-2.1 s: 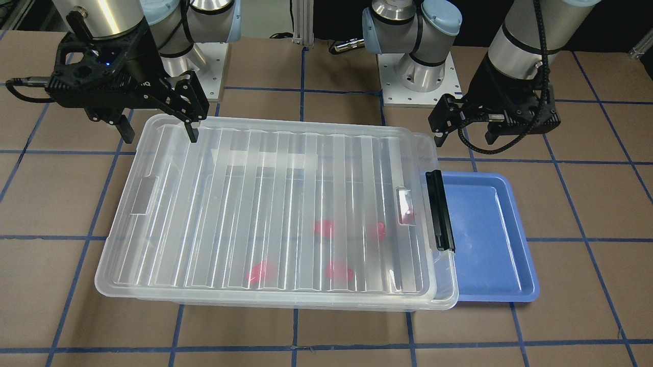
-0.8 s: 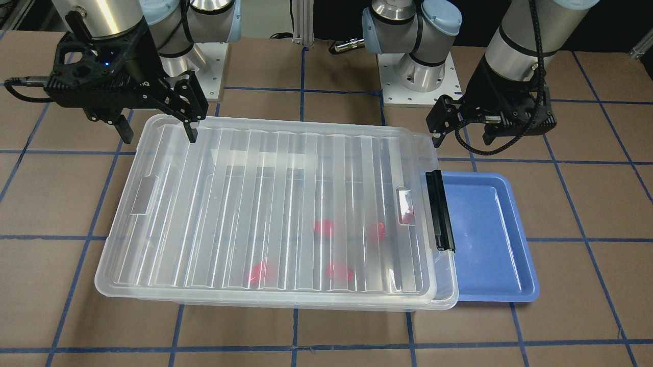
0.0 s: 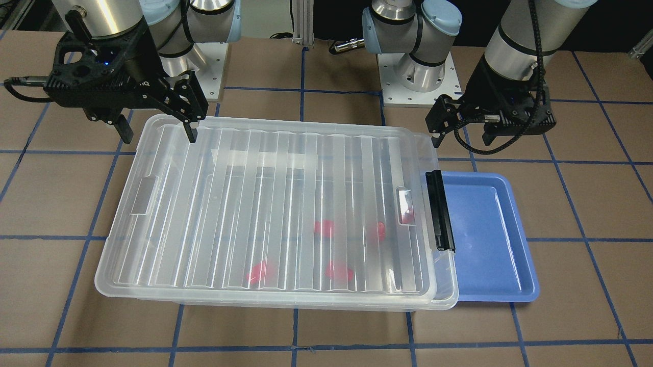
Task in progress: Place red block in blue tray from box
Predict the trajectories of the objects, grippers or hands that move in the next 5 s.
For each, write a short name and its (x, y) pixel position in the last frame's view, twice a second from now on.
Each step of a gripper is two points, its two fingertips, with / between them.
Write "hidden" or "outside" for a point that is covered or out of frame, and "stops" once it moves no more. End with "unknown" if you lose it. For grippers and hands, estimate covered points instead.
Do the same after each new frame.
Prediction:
clear plastic box lid: (272, 209) (272, 209) (272, 209) (272, 209) (272, 209) (272, 209) (271, 209) (266, 209) (256, 209) (245, 208) (233, 208)
robot's right gripper: (196, 140)/(139, 140) (196, 140)/(139, 141) (196, 142)/(139, 142) (193, 146)/(135, 147) (181, 174)/(126, 176) (141, 191)/(91, 192) (140, 193)/(94, 194) (133, 193)/(87, 194) (125, 193)/(79, 194) (114, 195)/(67, 197) (99, 194)/(52, 195)

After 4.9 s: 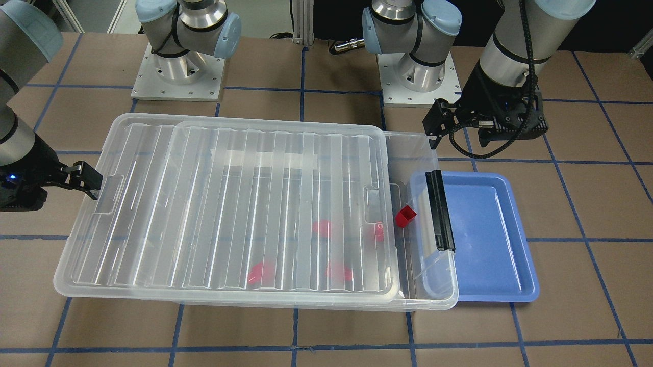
clear plastic box lid: (236, 208) (225, 207) (214, 207) (203, 206) stops
robot's left gripper: (478, 145)/(434, 146) (478, 146)/(434, 147) (478, 148)/(434, 149) (478, 150)/(434, 152) (478, 152)/(435, 153) (476, 154)/(432, 155) (452, 164)/(408, 164) (434, 179)/(393, 177) (419, 190)/(379, 189) (410, 204)/(372, 203) (406, 214)/(369, 213)
robot's right gripper: (101, 194)/(54, 196) (93, 193)/(46, 196) (77, 191)/(30, 192) (69, 189)/(21, 191) (64, 187)/(16, 191) (56, 188)/(6, 191) (30, 175)/outside (15, 136)/outside (97, 134)/(38, 134) (165, 129)/(109, 127) (170, 129)/(114, 127)

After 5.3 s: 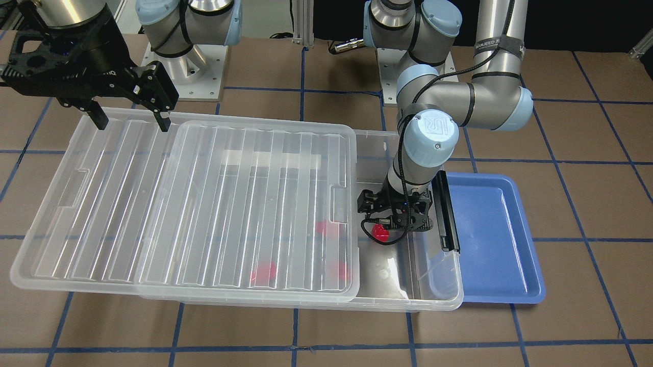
red block: (381, 232) (381, 232) (380, 233) (379, 233) (379, 234) (382, 234) (396, 220) (411, 206) (447, 196) (497, 196) (521, 203)
robot's left gripper: (404, 219)/(368, 218) (400, 223)/(364, 222) (397, 229)/(363, 228) (389, 232)/(368, 231) (383, 233)/(373, 233) (388, 232)/(377, 232) (393, 220)/(382, 220) (403, 202)/(392, 201) (452, 190)/(440, 191) (515, 191)/(504, 192) (527, 204)/(517, 204)

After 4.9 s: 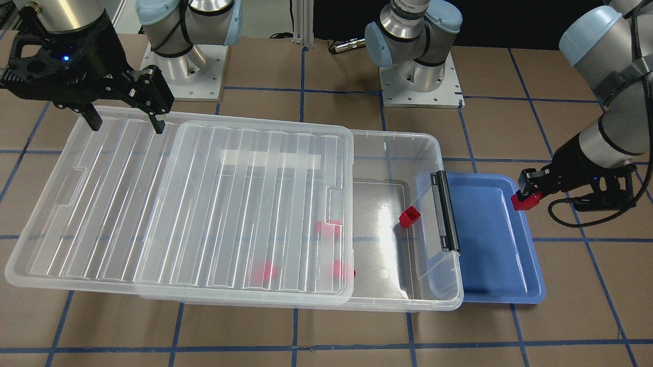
red block: (524, 200) (512, 214) (500, 227) (498, 231) stops
robot's left gripper: (530, 199)/(520, 200) (515, 217)/(505, 217) (505, 229)/(496, 229) (501, 234)/(491, 234) (519, 235)/(487, 233) (550, 223)/(511, 221) (549, 195)/(502, 191) (498, 161)/(449, 156) (468, 146)/(419, 137) (483, 138)/(434, 128) (488, 136)/(440, 127)

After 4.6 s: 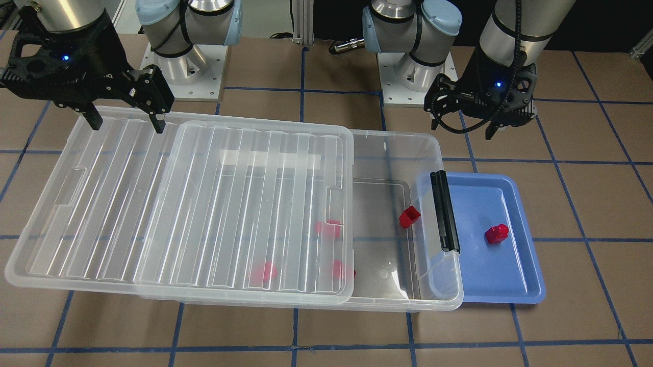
clear plastic box lid: (196, 205) (196, 205) (196, 205) (196, 205) (196, 205) (196, 205) (196, 205) (204, 205) (218, 206) (234, 207) (265, 209)
robot's right gripper: (164, 130)/(108, 127) (164, 131)/(108, 128) (121, 139)/(64, 136) (30, 168)/outside (19, 190)/outside (37, 194)/outside (43, 195)/outside (55, 198)/(10, 199) (69, 200)/(24, 203) (88, 203)/(42, 206) (122, 206)/(76, 209)

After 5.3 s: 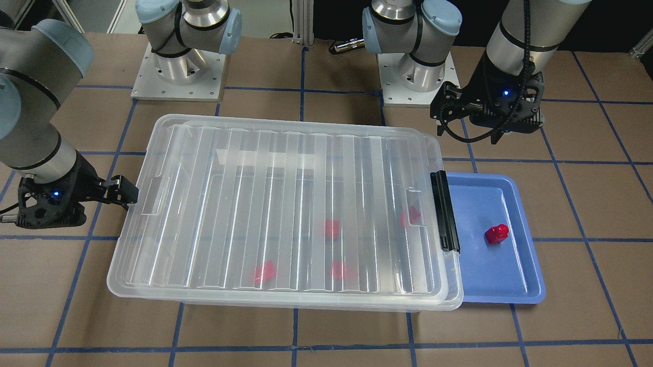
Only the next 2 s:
robot's right gripper: (136, 206)/(91, 210) (130, 208)/(84, 211) (108, 180)/(54, 183) (158, 144)/(105, 145) (194, 136)/(141, 136)

